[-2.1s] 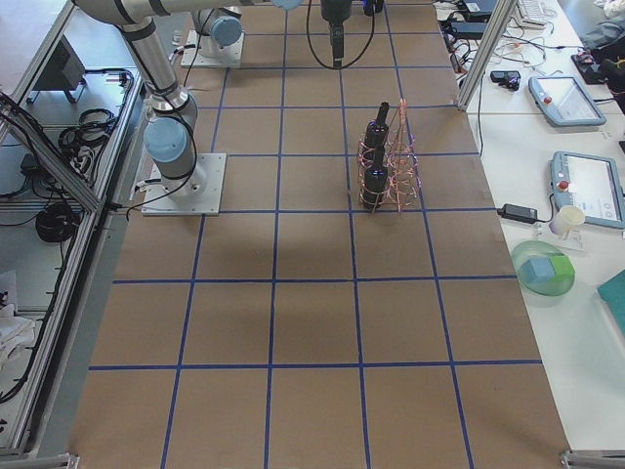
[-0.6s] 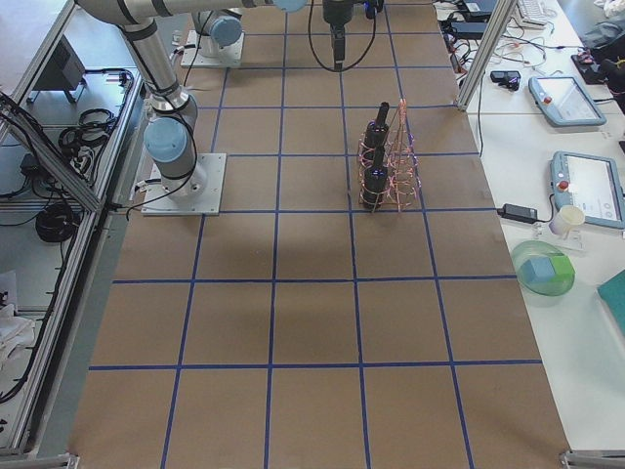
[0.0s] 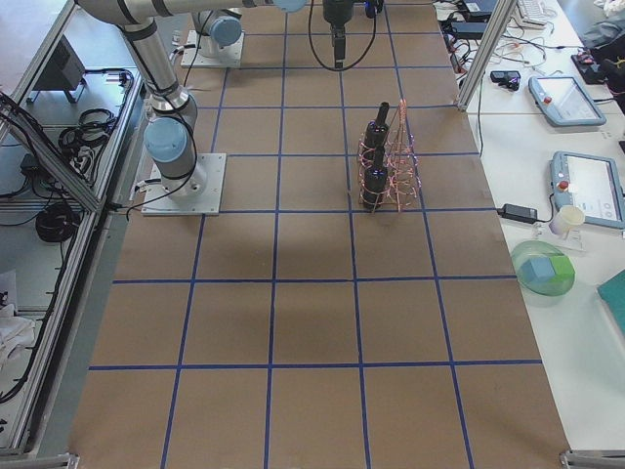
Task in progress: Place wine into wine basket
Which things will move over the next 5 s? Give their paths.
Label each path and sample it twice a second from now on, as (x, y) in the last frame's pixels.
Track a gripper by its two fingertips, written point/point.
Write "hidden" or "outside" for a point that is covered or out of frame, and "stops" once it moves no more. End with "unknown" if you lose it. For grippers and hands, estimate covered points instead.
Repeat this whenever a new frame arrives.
dark wine bottle: hidden hidden hidden hidden (352, 16) (347, 31) (343, 46) (339, 54) (337, 58) (336, 62) (336, 64)
robot's left gripper: outside outside outside outside outside (349, 10)/(350, 14) (347, 25)/(348, 29) (342, 32)/(343, 36) (340, 36)/(342, 41) (341, 40)/(342, 44) (341, 41)/(342, 46)

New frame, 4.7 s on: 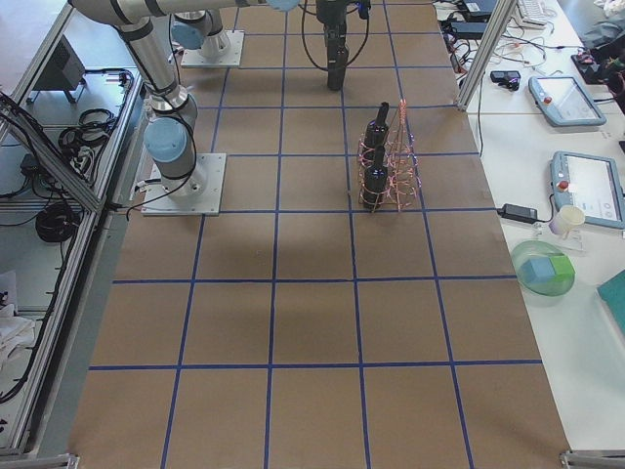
robot's left gripper: (341, 41)/(342, 45) (340, 38)/(341, 47) (334, 24)/(336, 37) outside/(343, 7) outside outside outside stops
robot's right gripper: (330, 50)/(332, 69) (328, 48)/(330, 67) (328, 48)/(330, 67) (328, 48)/(330, 67) (331, 48)/(333, 68) (338, 37)/(339, 56) (335, 25)/(333, 42) (332, 19)/(330, 36) (334, 22)/(333, 38) (337, 30)/(337, 45) (336, 39)/(336, 49)

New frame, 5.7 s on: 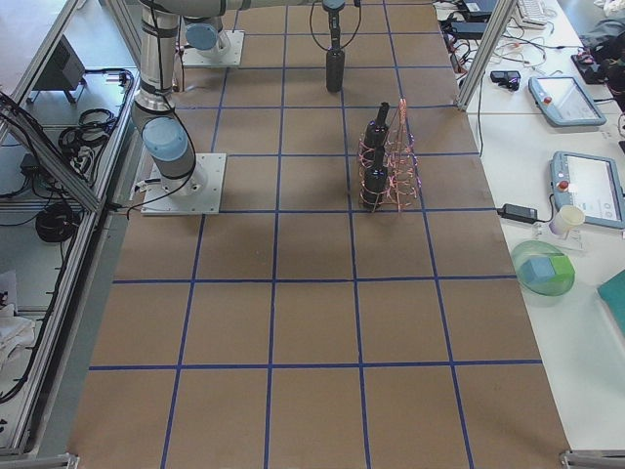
dark wine bottle: (336, 64) (341, 68) (347, 78) (355, 97) (364, 116) (381, 127) (380, 132) (379, 137) (377, 143) (375, 149) (372, 154)
robot's right gripper: (334, 43)/(335, 48) (339, 39)/(340, 44) (345, 49)/(347, 55) (349, 74)/(351, 81) (367, 85)/(370, 92) (384, 98)/(387, 105) (385, 103)/(389, 110) (383, 108)/(387, 115) (381, 115)/(385, 122) (375, 126)/(380, 133) (370, 115)/(380, 134)

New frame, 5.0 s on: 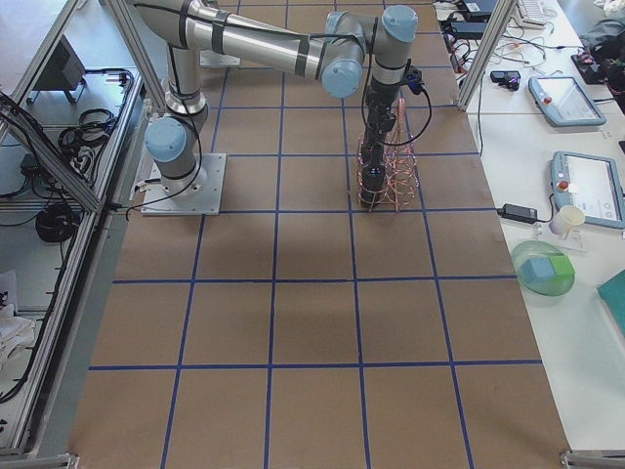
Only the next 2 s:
robot's right gripper: (370, 116)/(380, 135) (350, 79)/(359, 99) (327, 44)/(329, 64) (343, 46)/(345, 65) (344, 47)/(348, 66)

